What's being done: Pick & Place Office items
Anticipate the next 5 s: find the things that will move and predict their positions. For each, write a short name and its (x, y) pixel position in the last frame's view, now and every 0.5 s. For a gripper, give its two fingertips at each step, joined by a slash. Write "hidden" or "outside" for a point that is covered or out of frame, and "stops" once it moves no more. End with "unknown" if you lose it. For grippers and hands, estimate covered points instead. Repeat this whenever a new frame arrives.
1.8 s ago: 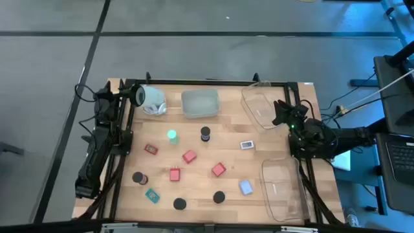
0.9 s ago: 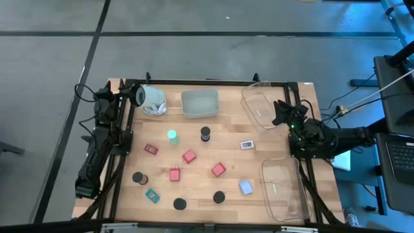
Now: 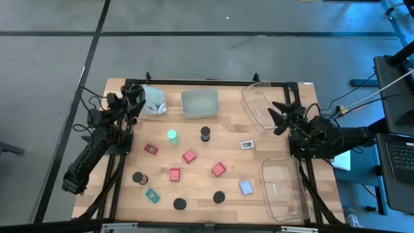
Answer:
robot's left gripper: (144, 90)/(145, 100) (151, 95)/(151, 106) (151, 96)/(151, 107) (152, 98)/(152, 109) (152, 97)/(152, 109) (152, 96)/(152, 108) (152, 97)/(152, 108) (152, 97)/(152, 108) (152, 97)/(152, 108) (152, 95)/(152, 106) (155, 98)/(155, 106)
robot's right gripper: (268, 108)/(273, 102) (255, 119)/(260, 108) (245, 141)/(245, 130) (245, 147)/(245, 137) (246, 149)/(245, 138) (242, 147)/(239, 136) (244, 152)/(241, 141) (243, 149)/(241, 143) (240, 144)/(238, 138) (247, 110)/(250, 104) (261, 101)/(267, 97)

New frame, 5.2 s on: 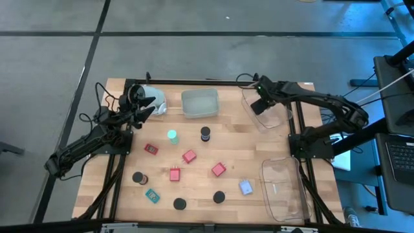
robot's left gripper: (156, 98)/(155, 107) (156, 98)/(155, 107) (156, 98)/(155, 107) (151, 91)/(153, 97) (156, 96)/(157, 104) (156, 103)/(153, 112) (158, 108)/(154, 118) (159, 113)/(154, 123) (158, 109)/(154, 118) stops
robot's right gripper: (261, 104)/(266, 101) (258, 108)/(263, 104) (257, 109)/(265, 103) (260, 93)/(267, 89) (249, 91)/(256, 86) (236, 143)/(238, 135) (230, 155)/(230, 144) (225, 170)/(221, 160) (223, 176)/(217, 165) stops

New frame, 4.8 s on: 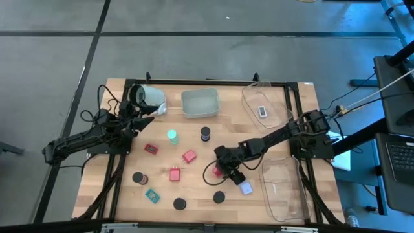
pink charger plug: (219, 170) (221, 169) (248, 161) hidden hidden hidden hidden hidden hidden (280, 178) (280, 178)
robot's right gripper: (222, 177)/(216, 166) (221, 173)/(219, 165) (248, 169)/(251, 162) (280, 184)/(287, 179) (281, 182)/(288, 177) (277, 180)/(284, 175) (278, 182)/(285, 175) (271, 180)/(278, 171) (246, 182)/(249, 170) (238, 183)/(248, 175) (235, 190)/(244, 180)

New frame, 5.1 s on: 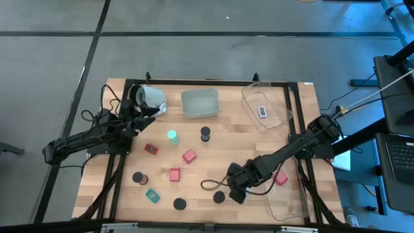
robot's right gripper: (236, 193)/(242, 180) (243, 194)/(240, 180) (246, 197)/(242, 183) (244, 199)/(247, 184) (252, 197)/(257, 184) (257, 194)/(260, 179) (256, 191)/(255, 176) (244, 184)/(242, 170) (238, 187)/(245, 174) (244, 184)/(255, 175) (246, 185)/(257, 177)

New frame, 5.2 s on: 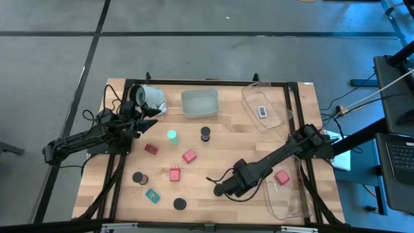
robot's right gripper: (247, 184)/(258, 176) (244, 185)/(254, 178) (245, 184)/(254, 177) (245, 184)/(253, 176) (247, 182)/(251, 178) (249, 173)/(253, 169) (265, 173)/(270, 170) (284, 190)/(289, 188) (280, 190)/(285, 187) (278, 190)/(284, 186) (281, 190)/(293, 183)

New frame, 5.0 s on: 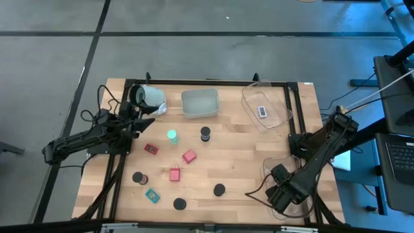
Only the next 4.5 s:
small dark bottle with black cap: (205, 134) (205, 134) (205, 134) (205, 134) (205, 134) (205, 134) (205, 133) (205, 133) (207, 132) (207, 112)
robot's left gripper: (159, 108)/(155, 119) (167, 108)/(166, 119) (184, 115)/(184, 128) (200, 124)/(200, 137) (209, 126)/(209, 139) (210, 125)/(211, 137) (208, 124)/(210, 136) (207, 127)/(208, 137) (208, 127)/(210, 135) (210, 105)/(213, 113)
robot's right gripper: (281, 190)/(293, 183) (272, 171)/(284, 165) stops

